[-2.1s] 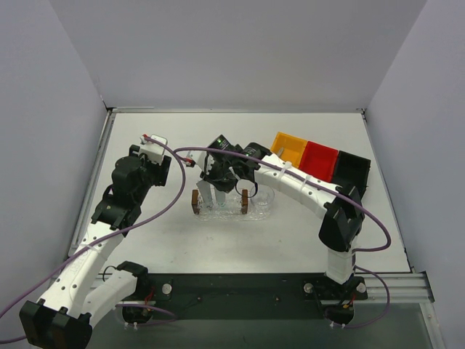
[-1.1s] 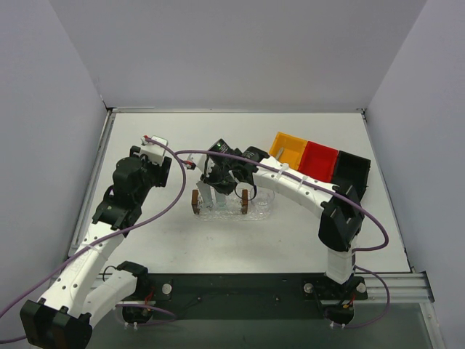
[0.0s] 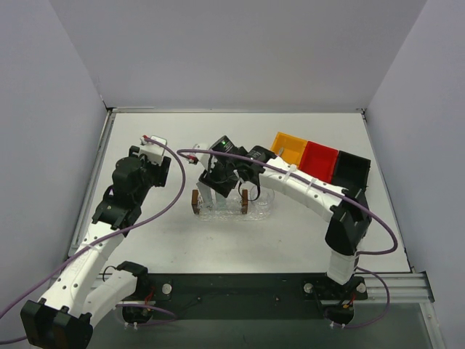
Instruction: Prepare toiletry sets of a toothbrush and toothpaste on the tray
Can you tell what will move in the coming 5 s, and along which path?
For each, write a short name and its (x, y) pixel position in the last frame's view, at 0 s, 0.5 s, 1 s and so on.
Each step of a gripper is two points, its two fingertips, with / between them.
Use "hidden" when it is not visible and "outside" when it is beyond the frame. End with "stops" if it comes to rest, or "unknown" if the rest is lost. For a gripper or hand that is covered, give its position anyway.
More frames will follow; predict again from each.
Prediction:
light blue toothbrush: (275, 160) (275, 160) (275, 160) (275, 160) (275, 160) (276, 160) (277, 160) (279, 160) (280, 160) (285, 152) (284, 144)
robot's left gripper: (146, 159)/(165, 165) (145, 159)/(165, 165) (146, 158)/(165, 164) (145, 158)/(164, 163) (145, 158)/(164, 163) (145, 158)/(164, 163) (145, 158)/(164, 163) (145, 158)/(164, 163) (145, 158)/(164, 163) (145, 158)/(164, 163) (157, 146)/(176, 156)
robot's right gripper: (217, 191)/(223, 180) (245, 157)/(255, 147) (275, 150)/(286, 147) (272, 161)/(280, 160) (273, 161)/(279, 160) (272, 163)/(279, 162) (273, 166)/(279, 166) (274, 169)/(280, 169) (278, 170)/(280, 170) (283, 162)/(283, 161) (282, 148)/(282, 148)

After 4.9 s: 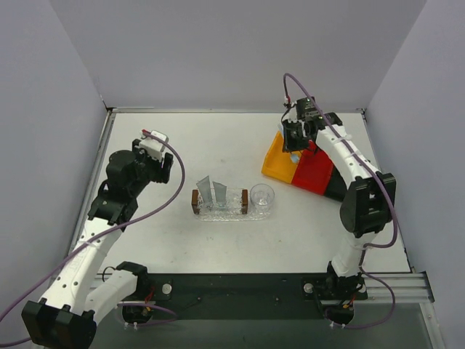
light blue toothbrush: (287, 143) (266, 149) (256, 160) (252, 167) (250, 170) (249, 171) (249, 174) (250, 176) (244, 167) (234, 146) (243, 148)
robot's left gripper: (154, 153)/(173, 161) (186, 130)/(204, 153) (229, 153)/(234, 181) (230, 145)/(233, 172) (231, 147)/(234, 167) (232, 155)/(233, 163) (233, 164)/(233, 168) (235, 168)/(235, 172) (228, 165)/(229, 169) (228, 159)/(230, 163) (244, 167)/(246, 170)
robot's right gripper: (283, 151)/(284, 151) (263, 158)/(263, 158) (250, 172)/(250, 172) (248, 178)/(248, 177) (245, 181)/(245, 181) (245, 181)/(245, 181) (244, 184)/(246, 181) (243, 171)/(247, 166) (271, 138)/(276, 135) (266, 149)/(271, 144) (250, 153)/(254, 145)

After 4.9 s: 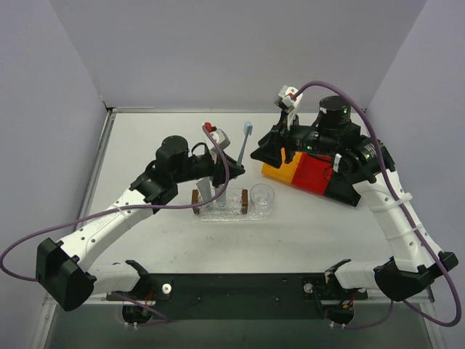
light blue toothbrush: (243, 148) (244, 149) (246, 151) (247, 152) (249, 151) (251, 169) (246, 167) (241, 171) (238, 174) (236, 176) (236, 178)
robot's left gripper: (243, 167)/(245, 170) (248, 168)/(249, 172) (248, 170)/(249, 173) (247, 169)/(249, 173) (217, 146)/(231, 165) (162, 130)/(184, 142) (148, 131)/(172, 140) (149, 134)/(173, 143) (149, 135)/(172, 145) stops
robot's right gripper: (251, 154)/(256, 146) (242, 150)/(246, 142) (240, 149)/(242, 146) (240, 149)/(240, 148) (244, 146)/(244, 145) (246, 167)/(246, 167) (241, 165)/(241, 165) (236, 169)/(236, 169) (232, 172)/(232, 172) (230, 175)/(230, 175) (230, 177)/(230, 177)

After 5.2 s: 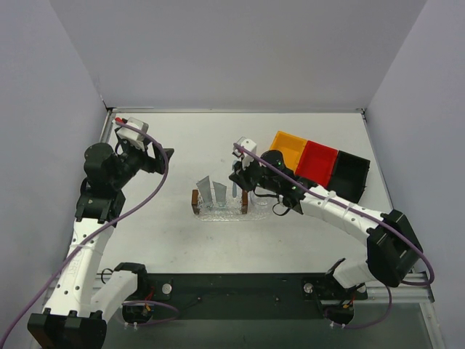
robot's right gripper: (230, 177)/(230, 177) (228, 182)/(228, 181) (228, 183)/(228, 183) (228, 185)/(228, 185) stops

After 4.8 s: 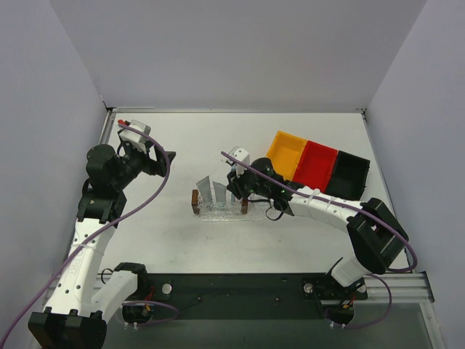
robot's right gripper: (227, 187)/(230, 184) (227, 187)/(230, 184) (228, 187)/(231, 183) (229, 186)/(233, 183) (230, 187)/(233, 183) (229, 185)/(232, 181) (229, 183)/(232, 180) (230, 180)/(234, 176) (233, 175)/(237, 171) (239, 163)/(243, 159) (266, 148)/(275, 142)

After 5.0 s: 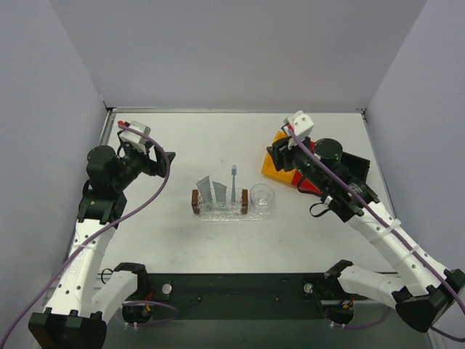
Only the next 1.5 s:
robot's left gripper: (152, 143)/(175, 152) (141, 144)/(168, 151) (128, 148)/(157, 152) (119, 154)/(147, 156)
robot's right gripper: (269, 147)/(278, 141) (313, 134)/(334, 129) (333, 143)/(364, 143) (347, 157)/(378, 162)

